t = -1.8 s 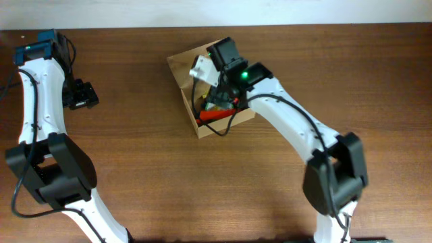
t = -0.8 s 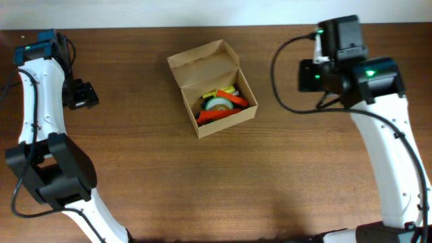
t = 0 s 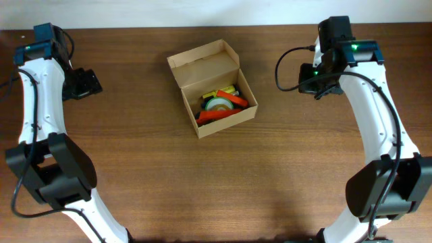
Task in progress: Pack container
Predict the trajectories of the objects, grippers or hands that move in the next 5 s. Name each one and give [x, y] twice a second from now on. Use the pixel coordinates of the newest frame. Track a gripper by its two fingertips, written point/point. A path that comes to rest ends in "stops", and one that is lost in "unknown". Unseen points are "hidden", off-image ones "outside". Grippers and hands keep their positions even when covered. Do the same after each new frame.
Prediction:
robot's left gripper: [62, 108]/[95, 94] [83, 95]/[83, 94] [131, 84]/[131, 84] [146, 83]/[146, 83] [144, 82]/[144, 82] [142, 65]/[142, 65] [155, 71]/[155, 71] [167, 72]/[167, 72] [170, 68]/[170, 68] [176, 70]/[176, 70] [178, 69]/[178, 69]
robot's right gripper: [308, 88]/[308, 88] [308, 88]/[308, 88] [292, 98]/[292, 98] [257, 110]/[257, 110] [247, 113]/[247, 113] [259, 94]/[259, 94] [275, 76]/[275, 76] [254, 80]/[254, 80] [253, 70]/[253, 70] [252, 72]/[252, 72] [249, 73]/[249, 73]

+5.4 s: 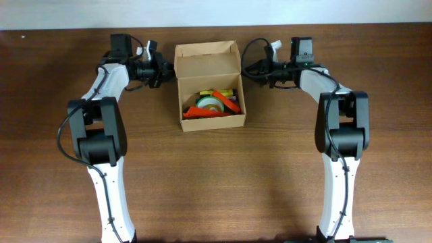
cardboard box with hinged lid: [210, 86] [209, 82] [209, 79] [209, 80] [211, 83] [211, 86] [211, 86] [212, 87] [214, 92] [213, 99] [215, 108]
robot's left gripper: [182, 69]/[182, 69] [186, 64]/[186, 64] [185, 45]/[185, 45] [183, 41]/[183, 41] [191, 41]/[191, 41] [192, 41]/[192, 41] [191, 41]/[191, 41] [193, 49]/[193, 49] [194, 55]/[194, 55] [198, 60]/[198, 60] [195, 70]/[195, 70]
robot's right gripper: [241, 72]/[241, 72] [237, 66]/[237, 66] [237, 55]/[237, 55] [237, 44]/[237, 44] [238, 31]/[238, 31] [241, 33]/[241, 33] [245, 52]/[245, 52] [245, 50]/[245, 50] [239, 59]/[239, 59] [239, 57]/[239, 57] [250, 71]/[251, 71]

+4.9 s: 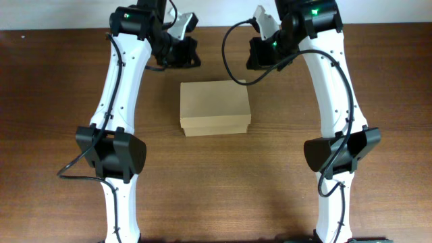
robot's left gripper: [199, 65]/[199, 65] [193, 77]/[193, 77] [173, 98]/[173, 98] [181, 103]/[181, 103] [184, 105]/[184, 105] [185, 110]/[185, 110] [186, 111]/[186, 111] [179, 70]/[179, 70] [105, 53]/[105, 53] [66, 57]/[107, 55] [66, 57]/[107, 55]
robot's right gripper: [248, 67]/[248, 67] [242, 87]/[242, 87] [260, 120]/[261, 120] [255, 115]/[255, 115] [250, 111]/[250, 111] [247, 115]/[247, 115] [246, 115]/[246, 115] [261, 83]/[261, 83] [326, 61]/[326, 61] [319, 61]/[354, 61] [319, 61]/[354, 61]

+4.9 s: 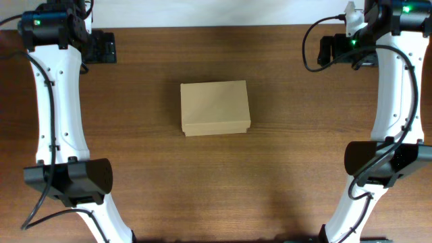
robot's left gripper: [66, 57]/[107, 55] [66, 57]/[107, 55] [66, 57]/[107, 55] [66, 57]/[107, 55] [66, 57]/[107, 55] [66, 57]/[107, 55] [66, 57]/[107, 55] [66, 57]/[107, 55] [66, 57]/[107, 55] [66, 56]/[107, 54] [76, 43]/[120, 41]
robot's right gripper: [319, 61]/[354, 61] [319, 61]/[354, 62] [316, 0]/outside [318, 56]/[361, 45] [310, 142]/[352, 131] [311, 143]/[356, 132] [305, 143]/[346, 133] [295, 150]/[330, 141] stops

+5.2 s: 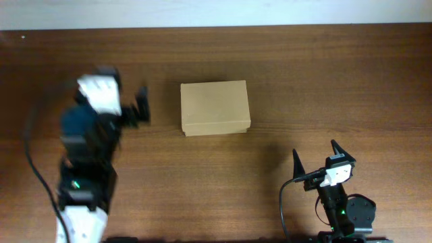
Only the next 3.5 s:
robot's left gripper: [103, 84]/[144, 86] [122, 139]/[159, 145] [122, 144]/[159, 150] [119, 148]/[155, 151] stops

